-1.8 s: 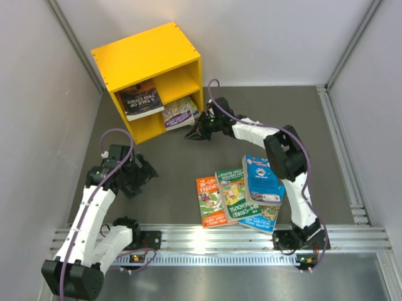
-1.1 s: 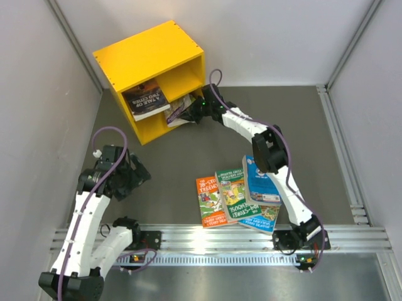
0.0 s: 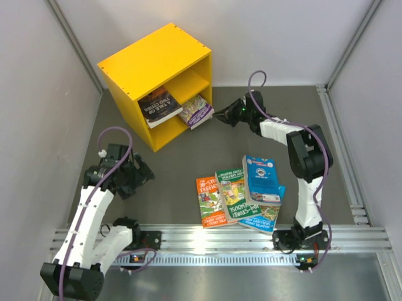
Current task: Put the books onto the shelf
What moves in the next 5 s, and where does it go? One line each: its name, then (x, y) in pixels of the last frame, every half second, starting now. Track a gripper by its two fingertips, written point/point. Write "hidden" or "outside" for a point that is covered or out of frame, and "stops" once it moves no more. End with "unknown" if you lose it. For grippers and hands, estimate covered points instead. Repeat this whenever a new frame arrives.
purple book: (194, 110) (194, 110) (190, 106) (188, 103) stops
thick blue book: (262, 180) (262, 180) (262, 180) (262, 180) (262, 180) (262, 180) (259, 179) (252, 178) (252, 164) (245, 154) (238, 145)
green book: (238, 194) (238, 194) (238, 194) (238, 194) (238, 194) (238, 194) (236, 194) (231, 192) stops
robot's left gripper: (136, 192)/(153, 178) (133, 192)/(151, 178) (128, 190)/(147, 176) (130, 191)/(148, 177) (164, 196)/(183, 186) (188, 197)/(207, 188) (189, 198)/(207, 189) (187, 203)/(206, 193) (202, 179)/(220, 169) (224, 163)/(243, 156) (215, 159)/(227, 146)
robot's right gripper: (213, 115)/(213, 115) (206, 121)/(206, 121) (201, 114)/(201, 114) (205, 117)/(206, 119) (233, 111)/(246, 125) (270, 151)/(285, 167) (260, 163)/(272, 179) (260, 173)/(261, 174) (264, 154)/(265, 155) (255, 147)/(256, 149) (253, 138)/(253, 141)

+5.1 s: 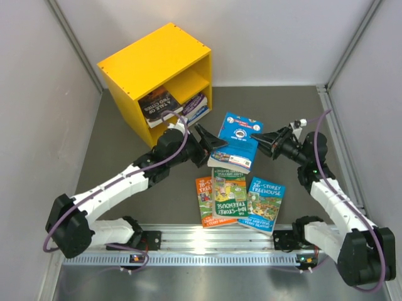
thick blue book: (236, 142) (226, 138) (216, 130) (210, 126) (208, 128) (207, 128) (198, 122) (179, 121) (170, 122) (171, 111) (174, 97)
robot's left gripper: (217, 156)/(227, 143) (221, 141)/(223, 138) (207, 134)/(210, 131) (202, 130)/(205, 126) (200, 133)/(202, 129) (200, 132)/(203, 129) (191, 127)/(194, 123) (175, 131)/(179, 125) (166, 140)/(173, 131) (160, 152)/(174, 141) (152, 158)/(166, 147)
robot's right gripper: (251, 136)/(251, 138) (241, 126)/(239, 135) (227, 118)/(223, 134) (220, 124)/(219, 130) (219, 127)/(218, 135) (219, 131)/(219, 134) (210, 122)/(211, 125) (194, 118)/(194, 121) (180, 114)/(181, 117) (185, 100)/(186, 103) (186, 90)/(186, 93)

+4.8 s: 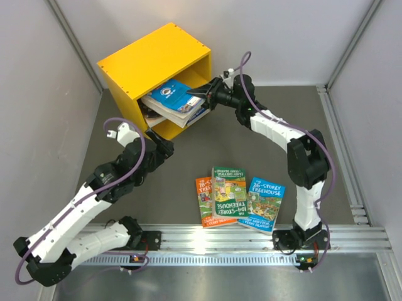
thick blue book: (174, 100) (173, 92) (167, 95) (160, 98) (155, 100) (156, 100) (156, 100) (155, 101) stops
robot's left gripper: (158, 154)/(172, 143) (139, 167)/(152, 154) (122, 183)/(136, 167) (113, 183)/(126, 167) (113, 184)/(125, 168) (117, 185)/(130, 170) (117, 186)/(130, 171) (112, 185)/(123, 170) (109, 184)/(120, 169) (111, 185)/(122, 170) (133, 180)/(149, 167)
robot's right gripper: (187, 93)/(188, 96) (182, 84)/(183, 87) (167, 90)/(168, 93) (163, 92)/(165, 95) (160, 90)/(176, 101) (168, 88)/(184, 96) (183, 91)/(183, 91) (179, 100)/(180, 100) (171, 99)/(172, 100) (185, 93)/(196, 100) (242, 98)/(257, 112)

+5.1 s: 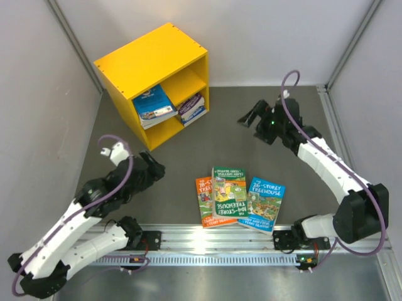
green book: (230, 193) (228, 193) (227, 193) (222, 176) (214, 151) (212, 130) (183, 83) (149, 65) (135, 66) (134, 68) (131, 70)
robot's left gripper: (147, 178)/(163, 167) (193, 182)/(209, 174) (214, 195)/(228, 187) (206, 183)/(221, 174) (199, 161)/(205, 148) (201, 132)/(204, 129) (178, 77)/(182, 74) (131, 68)/(135, 63) (119, 69)/(122, 65) (109, 85)/(124, 68) (95, 97)/(113, 80)
robot's right gripper: (239, 121)/(254, 133) (234, 178)/(250, 189) (229, 187)/(236, 192) (232, 168)/(235, 170) (219, 143)/(220, 146) (220, 127)/(219, 131) (225, 113)/(220, 129) (235, 119)/(229, 134) (234, 127)/(231, 142) (235, 134)/(235, 148) (234, 158)/(246, 170)

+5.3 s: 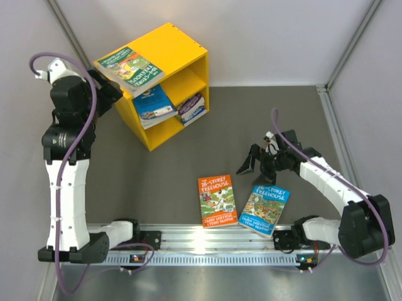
orange book: (217, 201) (217, 201) (217, 201) (217, 201) (215, 193) (209, 170) (215, 166) (218, 166) (224, 167) (221, 135) (192, 91)
robot's left gripper: (98, 101)/(116, 85) (145, 164)/(160, 153) (171, 200)/(188, 191) (201, 208)/(214, 198) (199, 203)/(213, 194) (190, 164)/(209, 160) (213, 169)/(236, 179) (217, 171)/(235, 184) (220, 174)/(225, 178) (226, 161)/(232, 164) (190, 97)/(198, 96)
robot's right gripper: (237, 174)/(252, 183) (230, 192)/(247, 198) (224, 194)/(241, 199) (221, 200)/(225, 204) (219, 192)/(222, 195) (214, 165)/(217, 168) (219, 162)/(223, 165) (222, 163)/(227, 166) (225, 165)/(230, 168) (231, 139)/(247, 153) (269, 108)/(284, 125)

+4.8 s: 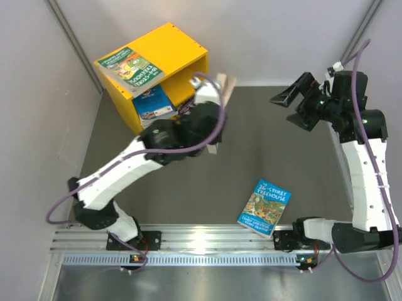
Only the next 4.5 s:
orange book: (219, 113) (138, 44) (120, 42) (123, 48) (126, 52) (130, 56) (132, 58) stops
robot's left gripper: (211, 125)/(219, 126) (136, 50)/(141, 44) (127, 51)/(128, 45) (135, 66)/(136, 60) (131, 78)/(134, 62) (124, 74)/(137, 51) (116, 79)/(137, 64) (102, 82)/(125, 67) (101, 72)/(124, 54) (116, 72)/(135, 56)
robot's right gripper: (271, 101)/(286, 117) (264, 123)/(279, 139) (263, 126)/(278, 142) (262, 129)/(277, 144) (261, 132)/(276, 147) (260, 132)/(275, 147) (260, 132)/(275, 147) (258, 129)/(273, 144) (252, 128)/(268, 142) (254, 128)/(269, 141)

